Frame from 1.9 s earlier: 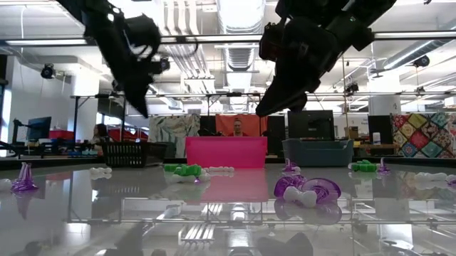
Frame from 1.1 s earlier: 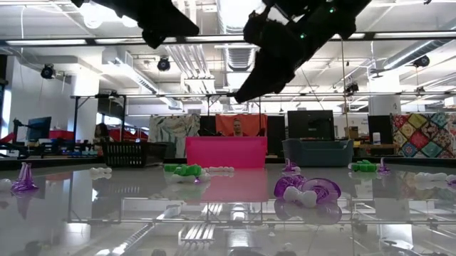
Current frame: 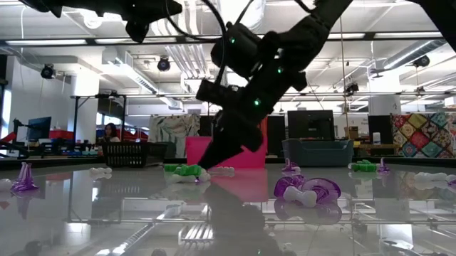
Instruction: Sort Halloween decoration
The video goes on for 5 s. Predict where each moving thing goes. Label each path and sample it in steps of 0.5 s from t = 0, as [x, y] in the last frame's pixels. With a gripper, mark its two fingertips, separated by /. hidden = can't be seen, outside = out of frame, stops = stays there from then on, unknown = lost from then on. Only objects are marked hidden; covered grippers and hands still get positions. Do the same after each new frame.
white toy bone: [202, 171] [199, 170] [167, 116] [148, 108] [140, 118] hidden hidden hidden hidden hidden hidden
robot's left gripper: [181, 9]/[181, 9] [184, 14]/[184, 14] [168, 2]/[168, 2] outside outside [147, 29]/[147, 29] [126, 73]/[126, 73] [66, 101]/[66, 101] outside outside outside
robot's right gripper: [199, 170]/[199, 167] [196, 170]/[196, 170] [162, 105]/[162, 105] [149, 107]/[149, 107] [142, 115]/[145, 116] [177, 107]/[180, 108] [214, 99]/[215, 101] [250, 79]/[250, 81] [261, 85]/[260, 87] stops

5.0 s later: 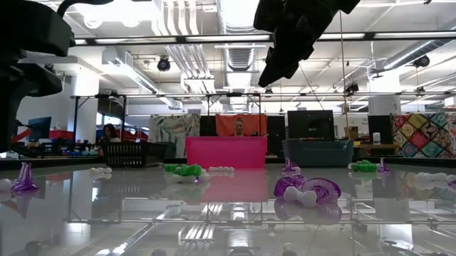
purple plastic ring: hidden hidden hidden hidden hidden hidden [178, 43] [191, 63] [210, 97] [214, 132] hidden
robot's left gripper: outside [6, 151]/outside [5, 156]/outside [3, 168]/outside outside [69, 100]/[69, 100] [157, 27]/[157, 27] [199, 55]/[199, 55] [211, 89]/[211, 89] [213, 127]/[213, 127] [211, 127]/[212, 127]
robot's right gripper: [262, 82]/[261, 85] [262, 81]/[261, 84] [262, 81]/[261, 84] [262, 82]/[261, 85] [262, 82]/[261, 84] [250, 83]/[249, 85] [224, 50]/[224, 52] [227, 42]/[227, 45] [254, 65]/[256, 66] [260, 92]/[263, 93] [259, 89]/[261, 92]

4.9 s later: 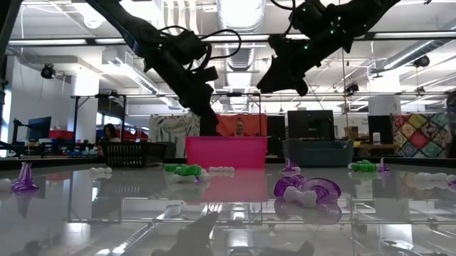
green toy bone: [363, 168] [363, 168] [363, 168] [363, 168] [363, 168] [363, 168] [363, 168] [363, 168] [360, 168] [350, 168] [341, 169]
robot's left gripper: [215, 122]/[216, 123] [218, 91]/[219, 90] [211, 31]/[210, 26] [202, 18]/[200, 11] [206, 15]/[205, 9] [207, 17]/[206, 11] [207, 17]/[206, 11] [207, 18]/[206, 13] [207, 18]/[206, 13] [207, 18]/[206, 13] [200, 1]/outside
robot's right gripper: [258, 88]/[261, 91] [272, 100]/[274, 103] [333, 127]/[337, 129] [359, 148]/[362, 148] [347, 143]/[350, 143] [323, 126]/[325, 128] [355, 140]/[357, 140] [364, 159]/[365, 158] [363, 173]/[363, 171] [357, 168]/[357, 168] [299, 114]/[299, 114]

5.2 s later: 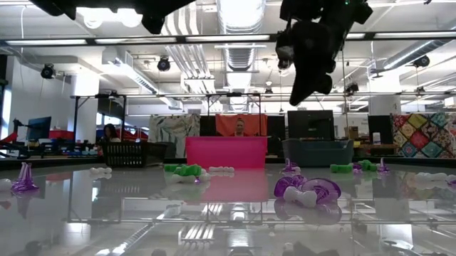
green toy bone: [341, 169] [341, 169] [338, 165] [328, 154] [255, 94] [224, 75] [232, 85] [264, 104] [296, 119] [323, 132] hidden
robot's left gripper: outside outside [188, 3]/outside [186, 1]/outside outside [155, 22]/[155, 19] [162, 21]/[161, 18] [173, 29]/[173, 28] [174, 42]/[175, 42] [180, 57]/[180, 57] [180, 45]/[181, 43]
robot's right gripper: [293, 104]/[293, 104] [330, 135]/[326, 136] [350, 177]/[341, 176] [335, 160]/[334, 160] [254, 96]/[254, 96] [223, 79]/[223, 79] [229, 82]/[229, 82] [270, 110]/[270, 110] [314, 124]/[314, 124] [324, 134]/[324, 134] [303, 126]/[303, 126]

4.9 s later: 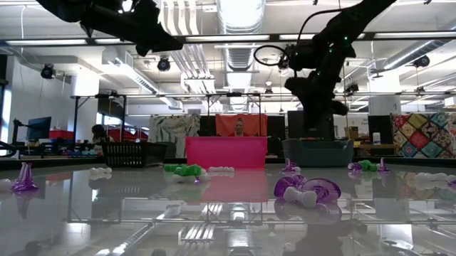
blue-gray plastic bin: [318, 153] [318, 153] [318, 153] [318, 153] [318, 153] [320, 153] [317, 150] [307, 141] [311, 150] [313, 153] [313, 153]
robot's left gripper: [181, 46]/[181, 45] [179, 27]/[180, 25] [178, 14]/[179, 12] [179, 12]/[180, 10] [178, 5]/[178, 3] [177, 4]/[177, 1] [177, 5]/[177, 2] [177, 5]/[178, 3] [177, 6]/[177, 4] [177, 13]/[177, 10] [183, 23]/[183, 20]
robot's right gripper: [305, 128]/[305, 128] [312, 142]/[312, 142] [301, 125]/[301, 125] [303, 124]/[301, 124] [312, 141]/[310, 141] [312, 142]/[311, 142] [311, 147]/[311, 147] [301, 130]/[301, 130] [302, 143]/[302, 143] [304, 148]/[303, 148] [300, 116]/[303, 118]

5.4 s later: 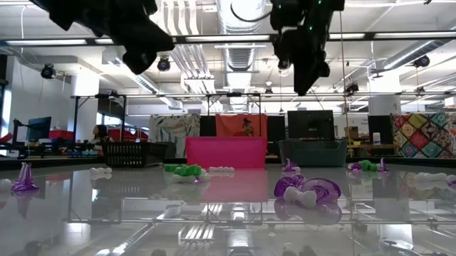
white toy bone: [97, 171] [97, 171] [97, 171] [97, 171] [97, 171] [97, 171] [96, 171] [92, 161] hidden hidden hidden
robot's left gripper: [170, 48]/[170, 45] [120, 112]/[120, 110] [85, 150]/[81, 149] [90, 156]/[87, 156] [91, 159]/[87, 159] [94, 169]/[91, 170] [94, 173]/[89, 174] [93, 160]/[93, 160] [175, 36]/[175, 36] [159, 80]/[159, 80] [148, 128]/[148, 128]
robot's right gripper: [298, 92]/[301, 95] [297, 97]/[298, 101] [286, 95]/[286, 98] [281, 101]/[281, 104] [278, 105]/[278, 107] [275, 103]/[275, 106] [275, 103]/[275, 106] [276, 99]/[275, 102] [223, 61]/[223, 64] [217, 50]/[217, 53] [219, 54]/[219, 57]

